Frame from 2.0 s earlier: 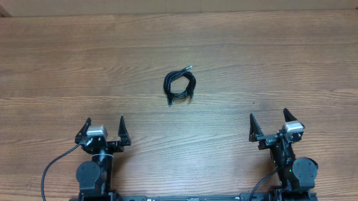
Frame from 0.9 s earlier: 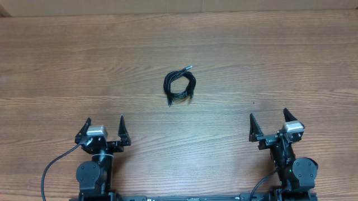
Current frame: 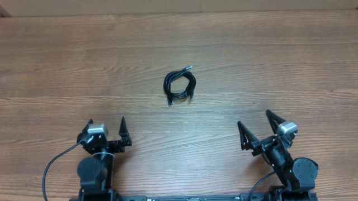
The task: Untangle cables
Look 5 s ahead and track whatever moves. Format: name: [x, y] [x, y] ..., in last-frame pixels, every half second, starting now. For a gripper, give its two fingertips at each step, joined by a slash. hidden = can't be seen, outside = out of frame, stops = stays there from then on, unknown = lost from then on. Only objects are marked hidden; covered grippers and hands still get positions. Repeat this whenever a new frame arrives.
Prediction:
black cable bundle: [180, 85] [180, 85] [180, 85] [180, 85] [180, 81] [180, 58] [185, 45] [193, 47] [197, 49] [189, 33] [189, 24]
robot's left gripper: [92, 120]/[122, 117] [91, 102]/[123, 101] [122, 53]/[157, 60] [140, 75]/[168, 75] [157, 97]/[168, 97] [167, 63]/[168, 63] [164, 49]/[165, 49] [172, 52]/[173, 52] [178, 54]/[179, 54] [167, 34]/[168, 34] [166, 26]/[167, 26]
robot's right gripper: [240, 122]/[265, 111] [242, 122]/[267, 108] [244, 97]/[269, 81] [247, 95]/[274, 92] [248, 99]/[274, 97] [245, 98]/[271, 98] [227, 91]/[234, 58] [200, 88]/[201, 63] [199, 64]/[199, 64] [199, 69]/[199, 69] [200, 61]/[200, 61]

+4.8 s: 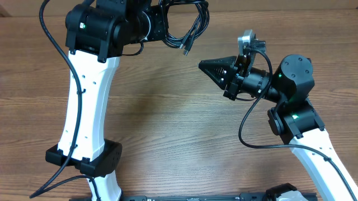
black cable bundle: [186, 23] [194, 26] [199, 30] [189, 28] [177, 29] [170, 31] [174, 33] [184, 35] [192, 38] [192, 43] [176, 40]
robot's left gripper: [164, 25]/[164, 25] [171, 28]/[172, 28] [178, 36]/[179, 36] [185, 40]/[186, 40] [145, 35]/[146, 35] [145, 39]/[146, 39] [143, 37]/[143, 36] [161, 40]/[161, 40] [166, 42]/[167, 42] [185, 56]/[186, 56] [136, 42]/[136, 42]
robot's right gripper: [201, 64]/[201, 64] [194, 60]/[194, 59] [194, 49]/[194, 49] [194, 49]/[194, 49] [196, 48]/[196, 48] [198, 54]/[212, 44] [192, 54]/[192, 54] [194, 56]/[194, 56] [194, 56]/[194, 56] [189, 46]/[190, 46] [205, 52]/[205, 52]

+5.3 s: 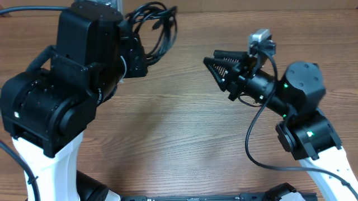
black cable bundle: [152, 32] [179, 47] [183, 84] [183, 96] [182, 98] [182, 98] [182, 98] [185, 98] [190, 101] stops
robot's left gripper: [133, 43]/[133, 43] [160, 51]/[160, 51] [168, 51]/[178, 62] [147, 27]/[182, 45] [93, 36]/[143, 40] [95, 43]/[144, 47] [95, 45]/[144, 49] [95, 45]/[144, 49] [91, 45]/[140, 48] [82, 43]/[133, 45] [74, 42]/[126, 43]
robot's right gripper: [206, 60]/[214, 54] [204, 61]/[228, 48] [249, 50]/[286, 45] [231, 63]/[261, 59] [186, 100]/[205, 93] [179, 106]/[198, 95] [188, 107]/[199, 101] [193, 103]/[193, 103] [209, 20]/[209, 20] [178, 83]/[196, 74] [185, 111]/[199, 103]

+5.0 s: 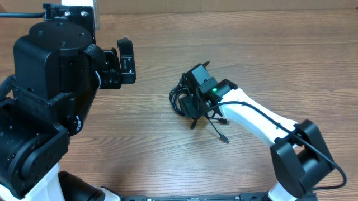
black cable bundle: [191, 101] [191, 101] [191, 101] [191, 100] [191, 100] [192, 99] [193, 96] [201, 71] [218, 63] [244, 59] [240, 58]
robot's left gripper: [74, 42]/[126, 43] [74, 42]/[125, 42] [82, 42]/[131, 43] [82, 42]/[131, 43] [82, 42]/[131, 43] [82, 42]/[131, 43] [74, 45]/[126, 47] [73, 44]/[125, 48] [97, 42]/[143, 59] [187, 47]/[199, 85] [208, 43]/[210, 84]
robot's right gripper: [184, 109]/[199, 102] [195, 117]/[210, 115] [187, 110]/[203, 112] [189, 117]/[203, 120] [191, 113]/[203, 115] [196, 109]/[207, 111] [207, 112]/[207, 112] [201, 58]/[201, 58] [216, 33]/[216, 33] [248, 29]/[248, 29] [248, 32]/[248, 32]

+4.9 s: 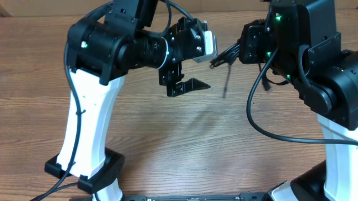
black cable bundle: [241, 58] [203, 54] [71, 44] [107, 52] [144, 61] [163, 61] [182, 57] [244, 60] [270, 61] [222, 71] [211, 102]
robot's left gripper: [206, 45]/[209, 86] [210, 58]/[210, 58] [94, 30]/[94, 30] [155, 38]/[155, 38] [156, 44]/[156, 44] [155, 44]/[155, 44] [150, 54]/[150, 55] [109, 91]/[109, 91] [93, 74]/[93, 74] [132, 40]/[137, 43] [161, 31]/[175, 57]
robot's right gripper: [248, 31]/[248, 31] [248, 35]/[248, 35] [295, 22]/[295, 22] [241, 41]/[265, 38] [187, 53]/[201, 39] [183, 47]/[196, 36] [196, 26]/[196, 26] [298, 20]/[298, 20] [308, 23]/[308, 23] [218, 14]/[218, 14] [251, 14]/[251, 14]

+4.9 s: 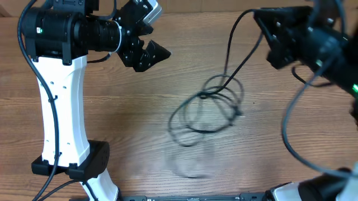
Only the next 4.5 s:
black cable bundle: [208, 109] [220, 73] [241, 76] [227, 99] [223, 104] [223, 104] [223, 104] [223, 104] [223, 103] [224, 100]
robot's left gripper: [154, 31]/[170, 54] [192, 48]/[206, 75] [196, 51]/[202, 76] [211, 53]/[214, 77] outside/[176, 17] outside [86, 48]/[120, 48] [122, 52]/[153, 59] [121, 60]/[152, 66] [120, 61]/[151, 68]
robot's right gripper: [257, 14]/[257, 14] [258, 11]/[258, 11] [258, 9]/[258, 9] [262, 9]/[262, 9] [247, 20]/[263, 22] outside [269, 58]/[291, 66] [225, 80]/[233, 96] [228, 85]/[239, 104] [229, 90]/[229, 90]

